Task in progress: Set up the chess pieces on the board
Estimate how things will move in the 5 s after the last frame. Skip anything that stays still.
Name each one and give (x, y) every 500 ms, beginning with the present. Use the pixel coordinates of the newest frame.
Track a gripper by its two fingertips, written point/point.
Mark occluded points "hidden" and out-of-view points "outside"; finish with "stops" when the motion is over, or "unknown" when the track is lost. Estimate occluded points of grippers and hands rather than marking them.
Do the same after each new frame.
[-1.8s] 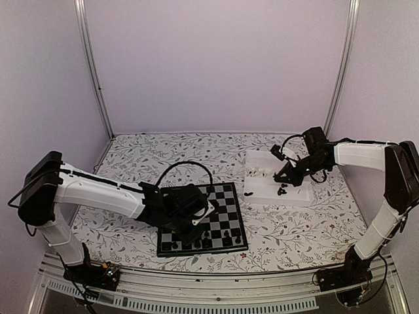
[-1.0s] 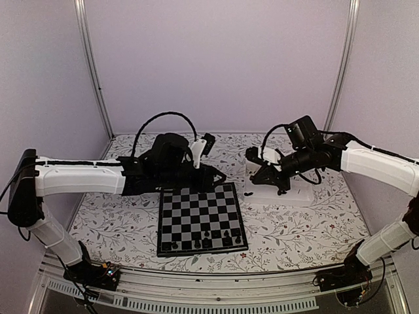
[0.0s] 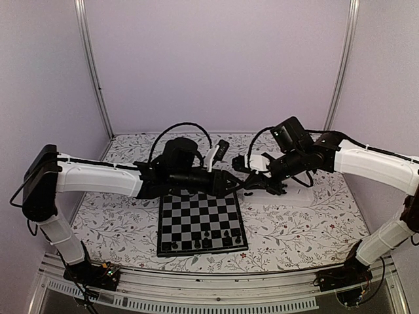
black pawn: (244, 185) (244, 187) (245, 182) (244, 173) (247, 161) (253, 157) (256, 155) (255, 155) (228, 161) (191, 211) (186, 228)
robot's left gripper: (236, 183)/(243, 185) (241, 186)/(245, 187) (245, 188)/(247, 188) (237, 172)/(239, 173) (242, 161)/(244, 163) (252, 156)/(255, 158) (253, 156)/(256, 158) (253, 154)/(259, 159) (187, 117)/(206, 126) (158, 131)/(177, 137) (142, 121)/(162, 126)
robot's right gripper: (245, 188)/(245, 186) (245, 190)/(245, 188) (247, 193)/(247, 184) (261, 163)/(262, 150) (263, 153)/(259, 155) (260, 153)/(257, 155) (260, 154)/(257, 155) (259, 153)/(258, 154) (225, 159)/(225, 158) (190, 214)/(190, 213) (186, 236)/(185, 235)

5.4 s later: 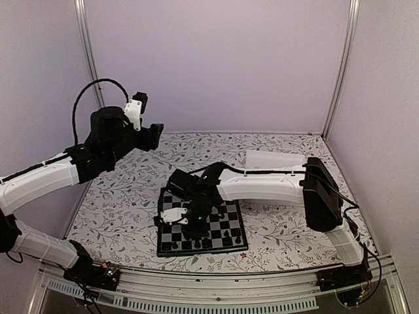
black pawn: hidden hidden hidden hidden hidden (280, 192) (280, 192) (280, 192) (280, 192) (277, 189) (271, 182)
robot's left gripper: (141, 121)/(162, 126) (142, 121)/(162, 127) (142, 121)/(163, 127) (142, 121)/(163, 127) (143, 121)/(163, 127) (157, 130)/(174, 137) (212, 151)/(223, 161) (243, 159)/(252, 170) (245, 164)/(253, 174) (245, 166)/(253, 176) (241, 166)/(250, 176)
robot's right gripper: (187, 237)/(187, 236) (183, 235)/(183, 233) (183, 235)/(183, 233) (184, 239)/(184, 235) (186, 241)/(186, 232) (202, 190)/(203, 179) (285, 179)/(287, 176) (283, 187)/(286, 184) (279, 195)/(281, 191) (279, 193)/(280, 191) (278, 182)/(279, 180)

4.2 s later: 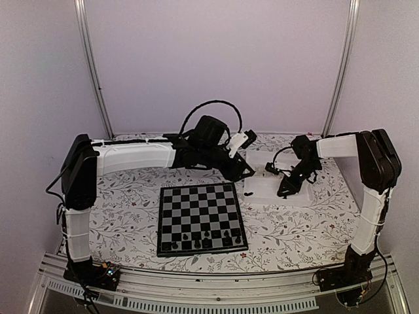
black pawn: (280, 192) (274, 186) (269, 179) hidden hidden hidden hidden (227, 207) (227, 207) (225, 207) (212, 215)
black bishop: (285, 196) (284, 196) (282, 196) (278, 194) (277, 190) hidden hidden (278, 186) (278, 186) (278, 186) hidden
robot's left gripper: (245, 164)/(253, 174) (244, 166)/(253, 175) (225, 165)/(235, 174) (172, 150)/(185, 158) (160, 151)/(174, 159) (158, 147)/(171, 155) (158, 148)/(172, 156) (168, 136)/(182, 145) (150, 134)/(162, 140) stops
robot's right gripper: (279, 195)/(280, 191) (280, 192)/(280, 190) (272, 178)/(273, 176) (252, 194)/(251, 192) (241, 199)/(240, 197) (232, 206)/(229, 200) (224, 201)/(219, 190) (235, 186)/(235, 177) (226, 201)/(227, 194) (224, 206)/(225, 203) (220, 204)/(220, 203)

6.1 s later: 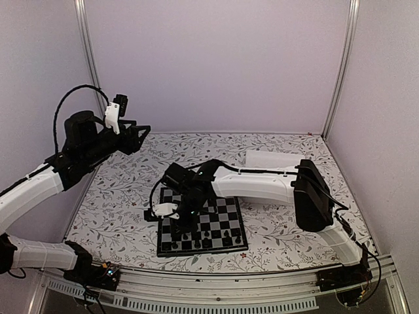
black bishop: hidden hidden (278, 186) (278, 186) (278, 186) (277, 183) (259, 180) (244, 178) (243, 177) stops
black pawn: hidden hidden (283, 186) hidden (288, 192) (282, 191) (282, 190) (289, 191) (290, 195) (287, 197) (282, 197)
robot's left gripper: (136, 123)/(149, 128) (137, 126)/(151, 131) (164, 147)/(175, 153) (206, 167)/(214, 177) (211, 172)/(219, 182) (213, 170)/(222, 181) (227, 166)/(238, 169) (235, 171)/(243, 171) (240, 175)/(245, 175) stops
robot's right gripper: (173, 237)/(173, 232) (176, 230)/(175, 224) (259, 169)/(261, 164) (280, 182)/(282, 179) (278, 188)/(280, 185) (278, 188)/(279, 187) (258, 180)/(259, 179) (245, 181)/(245, 179) stops

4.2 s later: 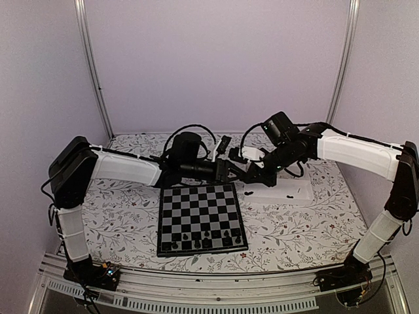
black bishop: (243, 177) (244, 175) (243, 174) (238, 164) (238, 152) (239, 152) (239, 152) (239, 152) (230, 176) (225, 206) (219, 235)
black pawn: (290, 197) (285, 198) (280, 196) (277, 193) (279, 189) (281, 188) (280, 188) (279, 189) (277, 192) (278, 194) (279, 196)
robot's left gripper: (241, 177)/(246, 176) (243, 176)/(246, 174) (242, 173)/(244, 171) (233, 163)/(234, 161) (232, 149)/(233, 147) (234, 148)/(235, 147) (235, 149)/(236, 148) (232, 151)/(235, 148) (180, 118)/(190, 120) (151, 130)/(162, 133) (144, 120)/(155, 123)
robot's right gripper: (245, 181)/(246, 179) (246, 179)/(246, 178) (243, 179)/(245, 174) (260, 142)/(264, 137) (244, 153)/(245, 156) (241, 155)/(240, 157) (240, 156)/(239, 157) (239, 155)/(239, 155) (228, 188)/(228, 187) (222, 230)/(221, 228) (224, 238)/(224, 236)

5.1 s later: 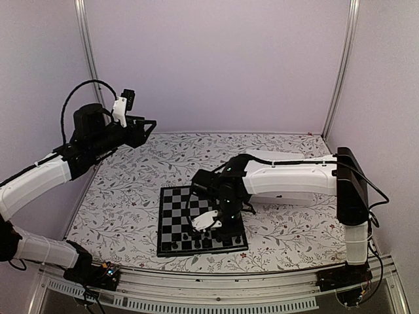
black pawn: (279, 196) (278, 196) hidden hidden (278, 195) (278, 195) (277, 194) (277, 193) (272, 187) (268, 181) (264, 175)
robot's left gripper: (144, 120)/(155, 123) (144, 120)/(155, 123) (145, 121)/(156, 124) (145, 121)/(157, 124) (147, 123)/(158, 126) (148, 124)/(159, 128) (154, 129)/(165, 133) (197, 144)/(207, 151) (206, 149)/(215, 155) (207, 150)/(216, 157) (215, 152)/(225, 159)
robot's right gripper: (224, 238)/(224, 236) (223, 241)/(222, 239) (222, 243)/(221, 238) (221, 242)/(220, 239) (219, 242)/(218, 238) (219, 243)/(218, 238) (234, 195)/(233, 186) (281, 173)/(284, 170) (276, 191)/(278, 186) (275, 196)/(277, 191) (268, 179)/(269, 177)

